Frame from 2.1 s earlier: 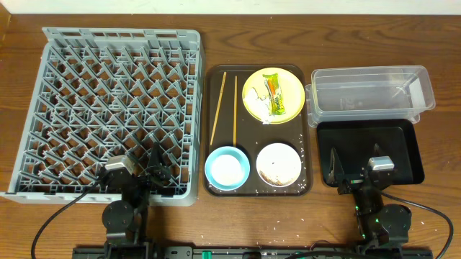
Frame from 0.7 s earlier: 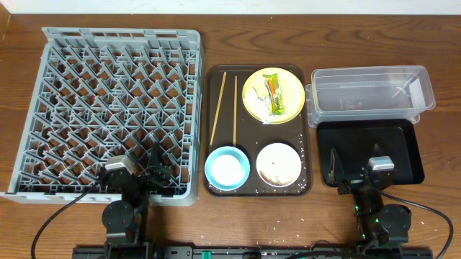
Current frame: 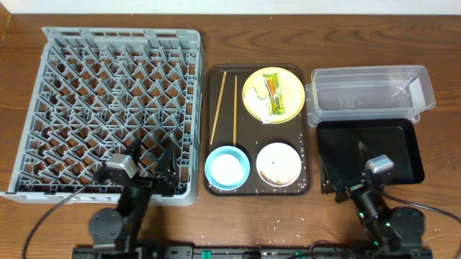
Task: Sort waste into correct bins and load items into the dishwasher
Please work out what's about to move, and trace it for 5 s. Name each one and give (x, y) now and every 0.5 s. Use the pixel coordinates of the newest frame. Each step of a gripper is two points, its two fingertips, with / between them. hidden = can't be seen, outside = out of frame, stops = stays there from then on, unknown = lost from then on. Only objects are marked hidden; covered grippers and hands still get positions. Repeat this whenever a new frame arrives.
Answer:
green snack wrapper: (274, 94) (274, 94) (274, 94) (277, 92) (335, 95) (357, 100) (359, 102) (358, 102) (350, 101) hidden hidden
left gripper: (137, 138)/(171, 145) (164, 121)/(180, 133) (174, 120)/(184, 132) stops
right gripper: (321, 157)/(361, 142) (312, 125)/(314, 104) (277, 104)/(288, 98) (273, 99)/(282, 97) (332, 93)/(337, 90) (354, 96)/(359, 93) (355, 97)/(360, 94) (354, 97)/(359, 94) (346, 96)/(352, 91) (313, 95)/(312, 83) (279, 94)/(272, 75)

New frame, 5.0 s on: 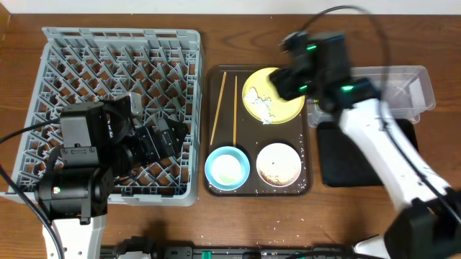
crumpled white napkin: (259, 105) (267, 96) (305, 89) (347, 97) (351, 98) (355, 98) stops
white cup: (227, 169) (227, 169) (227, 169) (227, 169) (227, 169) (227, 169) (227, 169) (228, 169) (237, 163) (247, 141) (249, 140)
left gripper: (175, 120)/(185, 132) (175, 120)/(185, 132) (175, 120)/(185, 132) (176, 122)/(186, 135) (178, 128)/(189, 142) (180, 133)/(191, 150) (180, 158)/(182, 187) (186, 160)/(186, 188) (195, 153)/(197, 180) (231, 139)/(236, 150) (228, 143)/(236, 150)
right gripper: (279, 94)/(272, 75) (263, 100)/(271, 95) (308, 88)/(306, 80) (340, 98)/(335, 86) (302, 121)/(308, 112) (263, 144)/(281, 138) (258, 156)/(278, 150) (244, 161)/(257, 159) (240, 160)/(248, 162) (258, 134)/(261, 124) (264, 130)/(266, 119)

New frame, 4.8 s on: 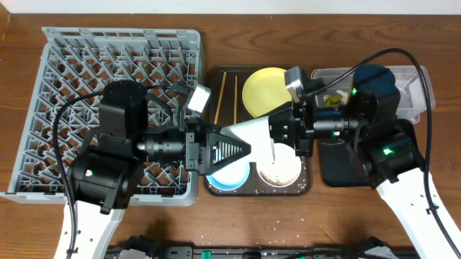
white cup: (249, 140) hidden hidden hidden (107, 177) hidden hidden hidden hidden hidden hidden
white bowl: (278, 165) (278, 165) (278, 165) (278, 165) (278, 165) (278, 165) (278, 165) (307, 149) (338, 136) (347, 135) (347, 132)
rice and food scraps: (277, 168) (277, 168) (277, 168) (277, 168) (277, 168) (277, 168) (277, 168) (307, 154) (341, 145) (352, 160) (352, 162)
left gripper: (245, 142)/(251, 149) (202, 146)/(213, 152) (158, 149)/(175, 154) (115, 153)/(137, 157) (101, 166)/(126, 160) (131, 151)/(147, 165) (165, 147)/(168, 173) (165, 145)/(168, 172) stops
right gripper: (261, 129)/(263, 117) (270, 132)/(270, 121) (279, 134)/(276, 125) (288, 137)/(283, 129) (288, 137)/(283, 129) (270, 152)/(266, 141) (257, 162)/(264, 157) (289, 150)/(291, 144) (327, 138)/(322, 130) (345, 139)/(343, 131) (347, 136)/(345, 129)

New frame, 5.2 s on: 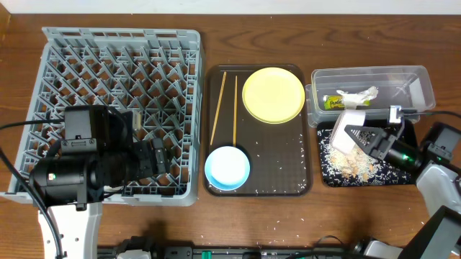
white bowl: (346, 131) (336, 126) (306, 140) (277, 150) stops
wooden chopstick: (235, 111) (235, 111) (235, 111) (235, 111) (235, 111) (233, 110) (216, 108) (185, 118) stops
wooden chopstick: (218, 108) (218, 108) (218, 108) (218, 108) (218, 108) (218, 108) (218, 108) (218, 108) (221, 108) (216, 106) (191, 99)
left gripper: (165, 141)/(168, 168) (165, 142)/(168, 170) (169, 140)/(172, 168) (179, 135)/(182, 163) (223, 119)/(239, 122) (229, 118)/(238, 120) (213, 114)/(218, 115) (198, 115)/(208, 117) (224, 113)/(235, 117) (214, 114)/(219, 115) (187, 110)/(193, 111)
right gripper: (347, 135)/(345, 127) (336, 129)/(333, 122) (300, 143)/(298, 135) (261, 158)/(268, 151) (297, 138)/(292, 121) (296, 142)/(291, 126) stops

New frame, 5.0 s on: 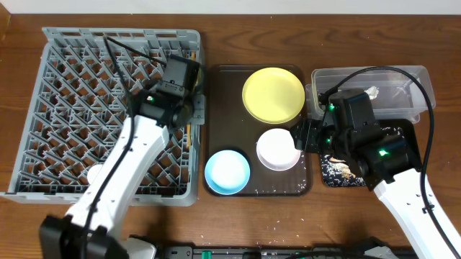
white bowl: (278, 149) (278, 149) (278, 149) (277, 150) (252, 130) (204, 101) (177, 107) (150, 113) (153, 114) stops
light blue bowl: (227, 172) (227, 172) (227, 172) (227, 172) (227, 172) (227, 172) (227, 172) (227, 172) (227, 172) (233, 173) (250, 172)
wooden chopstick: (191, 99) (188, 118) (188, 118) (188, 118) (188, 118) hidden hidden hidden hidden (188, 118) (188, 118)
left gripper: (187, 110)/(193, 111) (192, 131)/(208, 134) (217, 160)/(233, 164) (246, 146)/(257, 150) (238, 128)/(245, 127) (198, 102)/(204, 94) (168, 104)/(169, 95) (138, 106)/(134, 96) (192, 121)/(204, 113) (230, 161)/(241, 165) (238, 167)/(246, 168)

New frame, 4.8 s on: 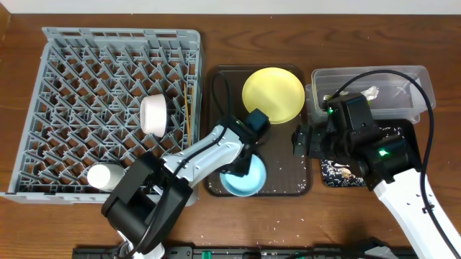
white bowl: (153, 114) (153, 114) hidden hidden (156, 116) (156, 116) hidden (163, 111) (163, 110) stops
light blue bowl: (243, 173) (260, 170) hidden hidden (107, 103) (111, 107) (120, 108) (119, 97) (125, 108) (132, 120) (137, 129)
left gripper: (235, 167)/(243, 169) (243, 166)/(251, 168) (152, 111)/(158, 106) (119, 104)/(120, 95) (101, 108)/(95, 98) (104, 115)/(98, 105) (110, 120)/(104, 111) (114, 99)/(111, 86) (160, 102)/(161, 90) (207, 105)/(210, 93) (244, 108)/(250, 98)

